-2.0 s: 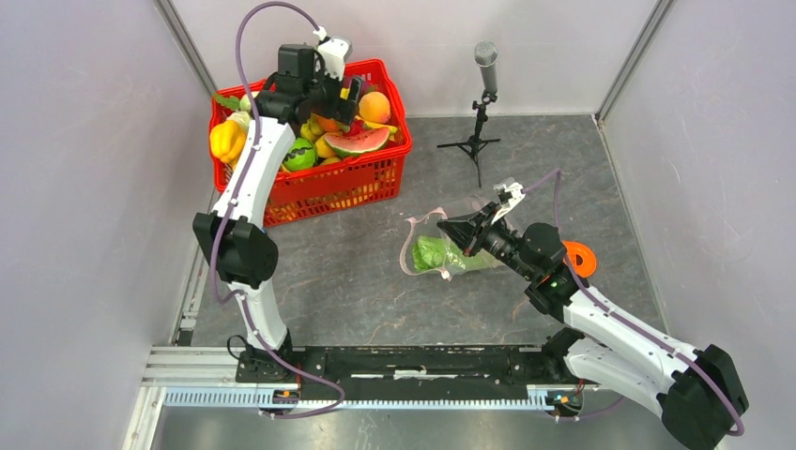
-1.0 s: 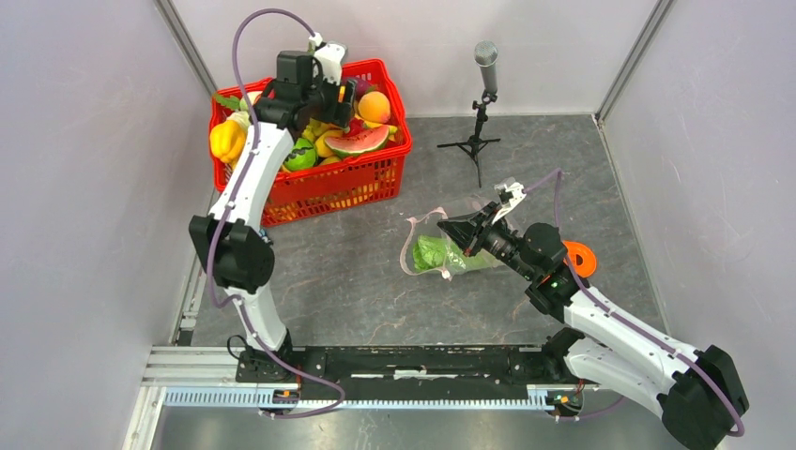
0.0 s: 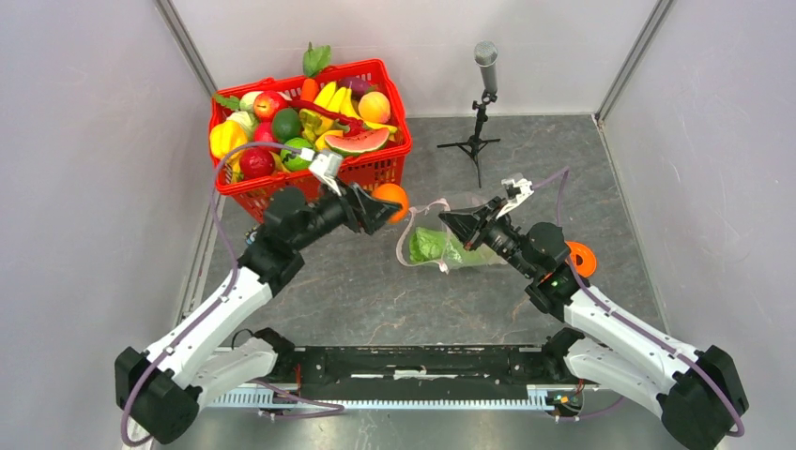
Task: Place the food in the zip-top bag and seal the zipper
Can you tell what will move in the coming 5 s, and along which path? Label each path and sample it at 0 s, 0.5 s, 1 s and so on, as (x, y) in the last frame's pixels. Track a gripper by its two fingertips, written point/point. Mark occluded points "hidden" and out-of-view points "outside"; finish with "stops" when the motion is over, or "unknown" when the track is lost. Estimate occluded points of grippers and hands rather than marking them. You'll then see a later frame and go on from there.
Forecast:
orange fruit: (389, 203) (421, 224) (426, 218) (446, 216) (464, 214) hidden hidden hidden hidden hidden hidden
robot's left gripper: (381, 194)/(399, 203) (413, 217)/(432, 227) (413, 210)/(436, 217) (424, 205)/(448, 217) (414, 200)/(440, 217) (390, 173)/(422, 190) (346, 119)/(379, 124) (340, 126)/(370, 125) (329, 124)/(360, 118) (334, 127)/(360, 121) (345, 118)/(352, 117)

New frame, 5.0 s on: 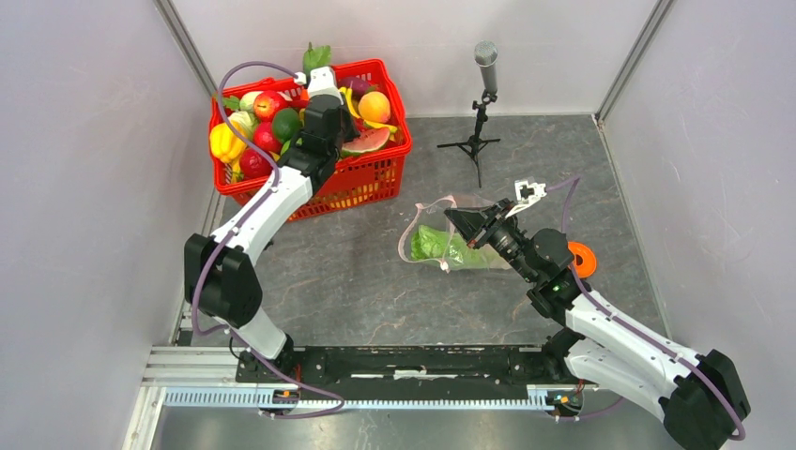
thick red pepper: (347, 131) (347, 128) (342, 119) (342, 118) (339, 126) (360, 174) (394, 215) (415, 226) (429, 225) (442, 229) hidden
robot's left gripper: (345, 118)/(351, 117) (345, 115)/(345, 115) (335, 101)/(335, 101) (326, 94)/(326, 94) (317, 105)/(317, 105) (326, 156)/(326, 156) (359, 197)/(359, 197) (382, 203)/(382, 203) (403, 199)/(403, 199) (413, 209)/(434, 212) (391, 203)/(417, 209)

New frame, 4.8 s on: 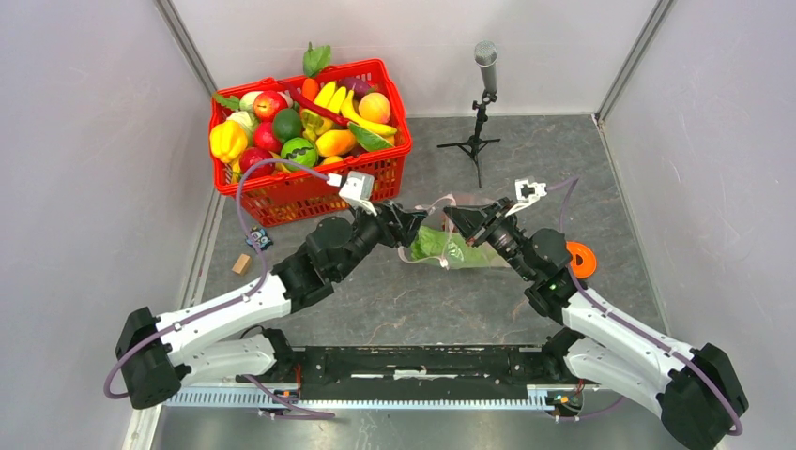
clear zip-top bag: (455, 231) (432, 232) (447, 231) (453, 233) stops
green lettuce: (454, 249) (427, 248) (443, 244) (450, 247) stops
orange fruit: hidden (445, 231) (460, 225) hidden hidden hidden hidden hidden hidden hidden hidden
thick red pepper: hidden (426, 227) (447, 225) (454, 230) (458, 232) (458, 232) (458, 232) hidden hidden hidden hidden
watermelon slice: (369, 137) (369, 137) (369, 137) (369, 137) (368, 138) (364, 140) (357, 141) (352, 143) (369, 165) (399, 198) (413, 209)
robot's left gripper: (402, 205)/(425, 210) (359, 174)/(395, 180) (336, 120)/(373, 121) (357, 135)/(389, 128) (347, 138)/(376, 127) (356, 136)/(371, 130) (336, 135)/(348, 128) (335, 141)/(346, 135) (353, 160)/(362, 156) (382, 186)/(390, 186) (399, 206)/(409, 208)
robot's right gripper: (445, 207)/(445, 207) (450, 200)/(450, 200) (466, 193)/(466, 193) (458, 198)/(458, 198) (459, 198)/(459, 198) (458, 198)/(458, 198) (456, 197)/(456, 197) stops

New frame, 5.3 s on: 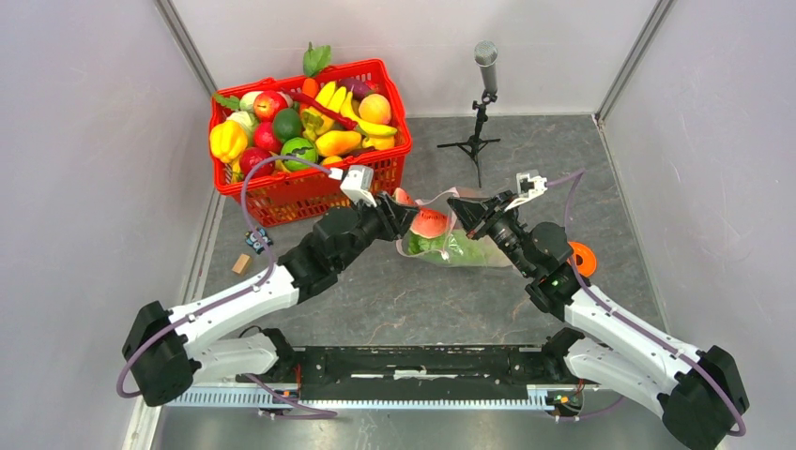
watermelon slice: (422, 216) (431, 222) (435, 231) (435, 235) (438, 235) (446, 237) (447, 226) (453, 219) (465, 213) (472, 209) (468, 216)
robot's left gripper: (406, 205)/(417, 207) (420, 203)/(434, 205) (415, 201)/(434, 206) (391, 217)/(418, 228) (400, 239)/(421, 246) (422, 236)/(425, 236) (430, 223)/(433, 223) (442, 205)/(443, 205) (449, 219)/(462, 221) (401, 179)/(426, 188) (352, 128)/(383, 129)
robot's right gripper: (450, 197)/(450, 197) (449, 196)/(449, 196) (449, 198)/(449, 198) (451, 197)/(451, 197) (451, 198)/(451, 198) (452, 199)/(452, 199) (451, 201)/(451, 201) (451, 201)/(451, 201) (458, 199)/(458, 199) (477, 179)/(477, 179) (460, 189)/(460, 189)

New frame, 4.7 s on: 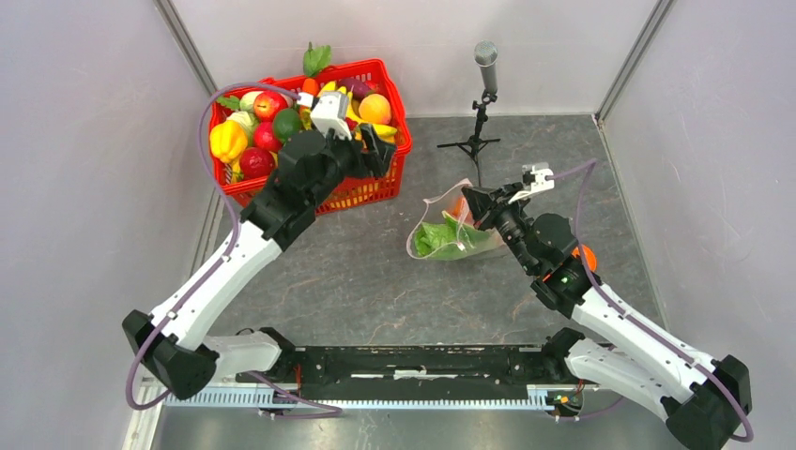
long thin red chili: (322, 109) (322, 109) (322, 109) (322, 109) (322, 108) (332, 97) (351, 89) (372, 125) (390, 161) (386, 195) (388, 230)
robot's left gripper: (366, 144)/(396, 147) (348, 123)/(378, 120) (351, 129)/(375, 119) (350, 127)/(371, 116) (359, 127)/(363, 125) (363, 127)/(365, 126) (367, 125)/(369, 124) (374, 170)/(375, 171) (368, 218)/(369, 218) (351, 249)/(352, 250) (348, 272)/(349, 273)

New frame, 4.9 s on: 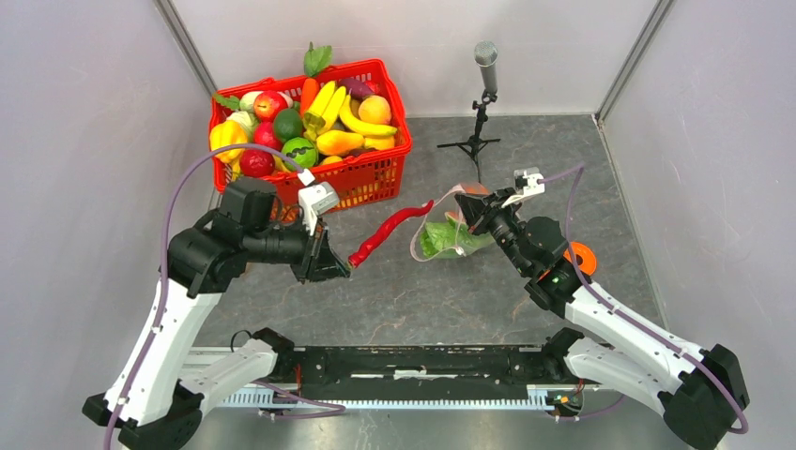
green lettuce: (455, 237) (455, 237) (454, 237) (448, 240) (442, 242) (439, 242) (451, 242) stops
long thin red chili: (388, 229) (392, 236) (420, 220) hidden hidden hidden hidden hidden hidden hidden hidden
robot's left gripper: (349, 270)/(350, 272) (347, 276)/(348, 277) (379, 255)/(380, 256) (412, 243)/(413, 244) (439, 232)/(440, 232) (449, 229)/(452, 230) (435, 222)/(452, 231) (398, 205)/(423, 220) (333, 163)/(370, 166) (284, 150)/(323, 144) (237, 165)/(273, 150)
robot's right gripper: (458, 193)/(458, 193) (459, 193)/(459, 193) (453, 196)/(453, 196) (446, 201)/(446, 201) (441, 202)/(441, 202) (441, 200)/(441, 200) (454, 195)/(454, 195) stops

